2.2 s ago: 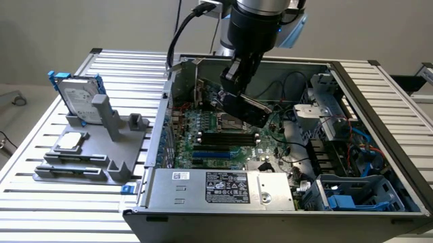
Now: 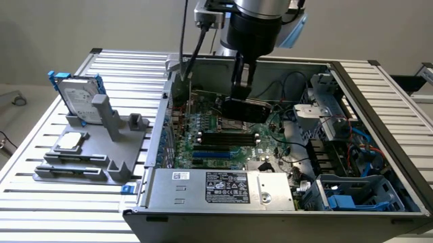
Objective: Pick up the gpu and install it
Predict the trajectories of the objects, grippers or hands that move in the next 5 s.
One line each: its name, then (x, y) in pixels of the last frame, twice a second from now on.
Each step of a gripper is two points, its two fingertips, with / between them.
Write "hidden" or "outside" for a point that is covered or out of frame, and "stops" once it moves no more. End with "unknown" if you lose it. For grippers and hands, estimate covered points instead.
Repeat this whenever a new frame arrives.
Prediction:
graphics card with black heatsink: (229, 107) (227, 110) (225, 113) (220, 117) (217, 121) (217, 122) (217, 124) (216, 127) (216, 130) (215, 133) (214, 136)
gripper: (235, 100)/(234, 106) (234, 102)/(234, 108) (231, 106)/(232, 112) (224, 110)/(225, 116) (222, 113)/(222, 120) (222, 115)/(222, 121) (222, 116)/(222, 122) (221, 119)/(222, 125) (221, 122)/(221, 128) (221, 125)/(221, 131) (220, 128)/(220, 134)

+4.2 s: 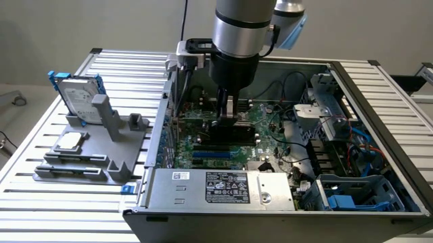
graphics card with black heatsink: (216, 132) (215, 135) (214, 137) (212, 139) (212, 140) (212, 141) stops
gripper: (221, 123)/(221, 130) (220, 126)/(221, 133) (219, 129)/(220, 135) (218, 131)/(219, 138) (218, 132)/(218, 138) (218, 132)/(218, 138) (217, 133)/(217, 140) stops

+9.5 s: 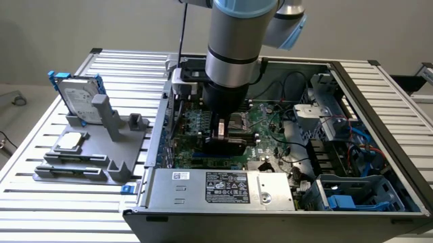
gripper: (214, 140)/(214, 146) (214, 140)/(214, 146) (214, 141)/(214, 147) (214, 141)/(214, 147) (214, 141)/(214, 147) (213, 141)/(214, 147) (213, 141)/(214, 147) (213, 141)/(214, 147) (213, 139)/(214, 149) (214, 136)/(214, 147) (214, 130)/(214, 142)

